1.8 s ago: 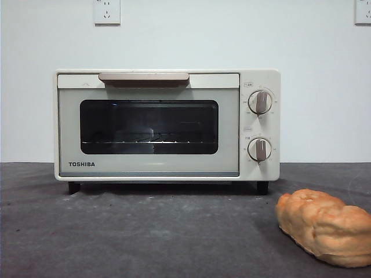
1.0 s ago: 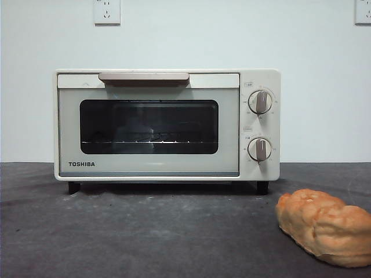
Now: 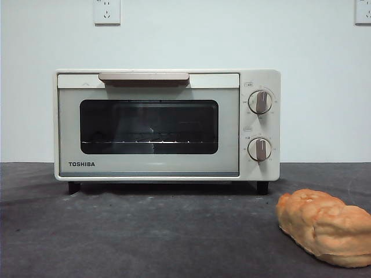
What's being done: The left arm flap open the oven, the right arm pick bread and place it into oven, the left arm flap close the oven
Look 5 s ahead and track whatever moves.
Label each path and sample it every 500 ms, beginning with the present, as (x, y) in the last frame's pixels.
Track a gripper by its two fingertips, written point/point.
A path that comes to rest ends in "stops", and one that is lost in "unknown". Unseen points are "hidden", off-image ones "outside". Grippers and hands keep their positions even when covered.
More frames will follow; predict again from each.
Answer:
golden bread loaf: (326, 228) (326, 228) (326, 228) (326, 228) (326, 228) (326, 177) (325, 115) (326, 57) (328, 47) stops
left gripper: outside outside outside outside outside outside outside (104, 36)/(108, 32) (131, 65)/(135, 62) (140, 74)/(145, 72) (148, 80)/(153, 78)
right gripper: outside outside (346, 54)/(370, 66) (286, 173)/(339, 180) (278, 224)/(329, 223) (285, 171)/(332, 170) (288, 109)/(333, 106) (291, 54)/(336, 48) (295, 45)/(339, 39) stops

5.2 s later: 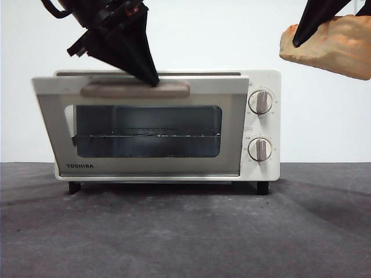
golden bread loaf: (329, 46) (329, 47) (323, 49) (275, 64) (176, 103) (173, 125) (171, 135) stops
oven door with glass window: (144, 126) (137, 150) (134, 193) stops
left gripper: (153, 85)/(158, 82) (132, 119)/(138, 116) (109, 98)/(115, 95) (38, 56)/(44, 53) outside outside outside outside outside outside (5, 124)/(11, 120)
right gripper: (296, 45)/(340, 39) (296, 45)/(340, 39) (290, 47)/(336, 41) (241, 59)/(293, 59) (154, 93)/(196, 101) (161, 115)/(191, 123) (155, 123)/(201, 137) (141, 64)/(195, 88) outside (301, 21)/(370, 27) (303, 9)/(370, 12)

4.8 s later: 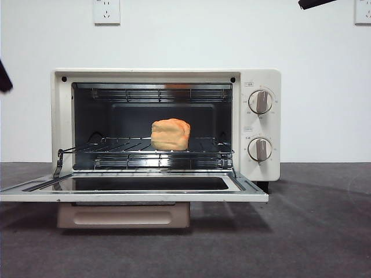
golden bread loaf: (170, 135) (170, 135) (171, 134) (175, 131) (175, 125) (175, 127) stops
oven door with glass window: (134, 192) (134, 192) (135, 191) (138, 176) (144, 139) (149, 124) stops
left gripper: (5, 92)/(11, 87) (4, 179)/(10, 175) (15, 211)/(21, 207) (31, 196)/(36, 192) (50, 163)/(54, 159) (58, 142)/(61, 137) (53, 100)/(57, 95) (22, 26)/(26, 21) outside outside outside
right gripper: (301, 6)/(370, 9) (306, 12)/(370, 17) (307, 12)/(370, 17) (307, 12)/(370, 17) (307, 13)/(370, 18) (307, 13)/(370, 18) (309, 13)/(370, 18) (306, 8)/(370, 13) (299, 17)/(370, 22) (295, 26)/(370, 30) (283, 15)/(355, 9)

